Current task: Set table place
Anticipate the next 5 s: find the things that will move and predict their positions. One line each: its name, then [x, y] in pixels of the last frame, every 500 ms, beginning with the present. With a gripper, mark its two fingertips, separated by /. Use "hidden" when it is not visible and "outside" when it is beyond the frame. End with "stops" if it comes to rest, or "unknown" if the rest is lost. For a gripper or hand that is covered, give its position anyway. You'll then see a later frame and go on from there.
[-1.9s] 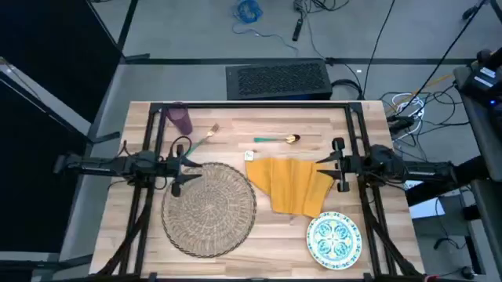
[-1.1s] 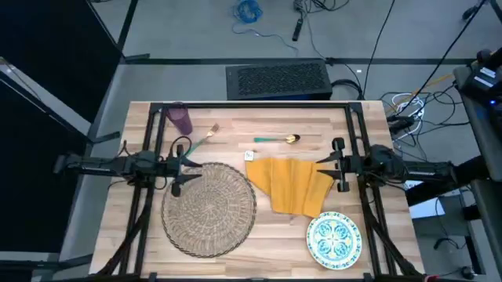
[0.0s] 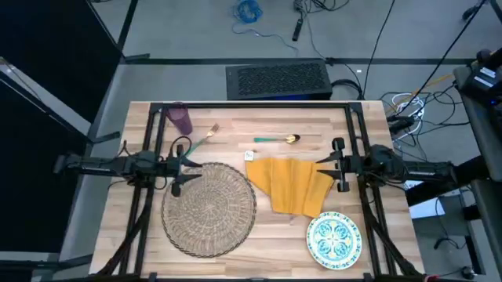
left gripper: [202, 165]/[202, 175] [202, 164]/[202, 173] [196, 149]/[196, 157] [189, 123]/[191, 133] [180, 96]/[186, 107] [200, 132]/[203, 141] [210, 161]/[211, 170] [207, 182]/[208, 190] [206, 196]/[206, 203] [206, 201]/[206, 207] [207, 206]/[206, 211]
right gripper: [316, 162]/[316, 171] [316, 162]/[316, 171] [327, 155]/[328, 163] [320, 129]/[319, 137] [309, 97]/[305, 107] [289, 128]/[287, 137] [279, 155]/[278, 163] [282, 168]/[281, 176] [285, 174]/[283, 182] [285, 177]/[284, 182] [285, 179]/[284, 183]

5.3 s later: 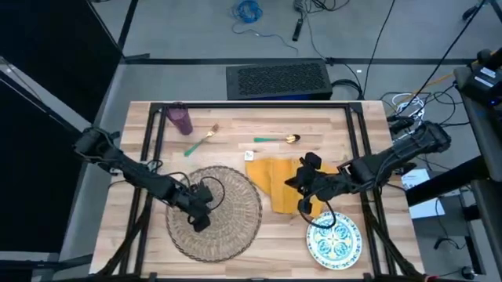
round woven placemat: [214, 214] [223, 215] [231, 217] [242, 222] stops
blue and white patterned plate: [334, 240] [334, 240] [334, 240] [334, 240] [334, 240] [334, 240] [334, 240] [334, 240] [334, 240] [333, 240] [327, 230]
left gripper: [207, 209]/[206, 214] [217, 210]/[216, 214] [227, 212]/[226, 216] [239, 216]/[238, 219] [254, 214]/[253, 217] [263, 209]/[263, 212] [265, 200]/[264, 202] [266, 194]/[265, 196] stops
right gripper: [285, 181]/[285, 183] [288, 176]/[288, 179] [291, 173]/[291, 175] [294, 174]/[294, 176] [299, 171]/[299, 173] [306, 180]/[307, 183] [319, 206]/[321, 210] [326, 223]/[328, 227] [324, 224]/[327, 227] [323, 225]/[325, 228] [316, 216]/[319, 218]

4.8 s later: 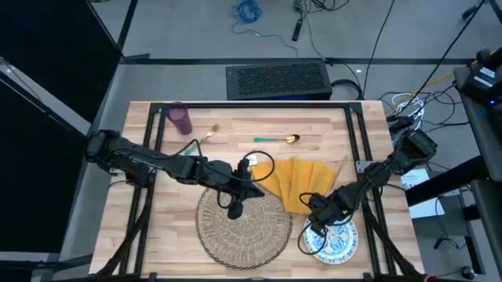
blue and white patterned plate: [330, 236] [322, 222] [318, 206] stops
yellow cloth napkin: [296, 183] [293, 175] [288, 165] stops
left gripper: [265, 193]/[264, 196] [263, 193]/[262, 196] [262, 193]/[261, 196] [261, 193]/[260, 196] [269, 190]/[268, 192] [279, 188]/[276, 191] [285, 188]/[279, 194] [290, 189]/[282, 196] [294, 191]/[285, 197] stops
right gripper: [319, 222]/[322, 224] [312, 208]/[315, 210] [307, 193]/[310, 197] [315, 192]/[318, 198] [325, 182]/[325, 189] [329, 173]/[327, 180] [330, 169]/[328, 175] stops

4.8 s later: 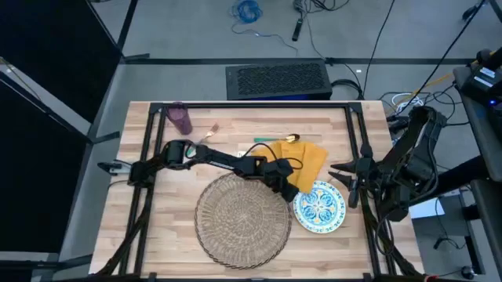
left gripper: [295, 190]/[285, 197] [300, 193]/[290, 199] [305, 196]/[295, 202] [307, 197]/[297, 203] [306, 195]/[297, 201] [305, 192]/[296, 199] [304, 190]/[295, 197] stops
right gripper: [329, 166]/[328, 172] [329, 166]/[328, 172] [329, 165]/[327, 172] [329, 167]/[327, 173] [328, 168]/[327, 175] [328, 169]/[326, 176] [329, 192]/[327, 198] [327, 214]/[326, 221] [323, 224]/[322, 232] stops

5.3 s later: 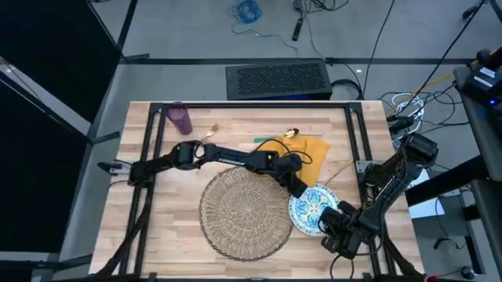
blue and white patterned plate: [315, 210] [316, 210] [316, 210] [316, 210] [317, 210] [314, 209] [298, 210] [273, 213] [261, 216] [254, 218] [246, 220]
left gripper: [304, 187]/[295, 194] [304, 189]/[296, 195] [304, 190]/[296, 196] [304, 191]/[297, 197] [303, 192]/[299, 196] [300, 192]/[298, 194] [288, 192]/[286, 194] [270, 195]/[267, 196] [257, 197]/[254, 198] [245, 198]/[242, 200] [234, 200]/[231, 202]
right gripper: [322, 222]/[321, 230] [322, 223]/[321, 230] [322, 223]/[321, 230] [322, 223]/[321, 230] [322, 223]/[321, 230] [319, 220]/[318, 226] [316, 216]/[315, 220] [320, 214]/[319, 218] [319, 211]/[318, 215] [316, 208]/[315, 212] [313, 205]/[312, 209]

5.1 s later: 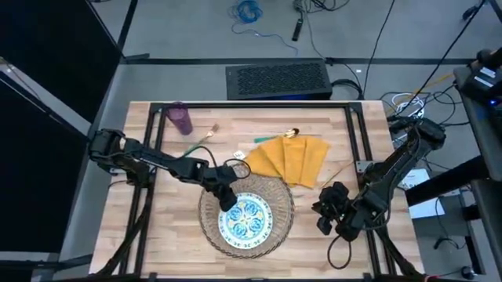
left gripper: [231, 201]/[228, 203] [234, 198]/[229, 201] [237, 186]/[231, 192] [229, 166]/[228, 173] [222, 161]/[224, 168] [222, 163]/[225, 170] stops
right gripper: [313, 204]/[311, 208] [313, 205]/[311, 209] [308, 202]/[307, 206] [293, 193]/[293, 198] [279, 192]/[281, 196] [275, 192]/[278, 196] [275, 192]/[278, 195] [275, 194]/[278, 198] [275, 196]/[278, 200] stops

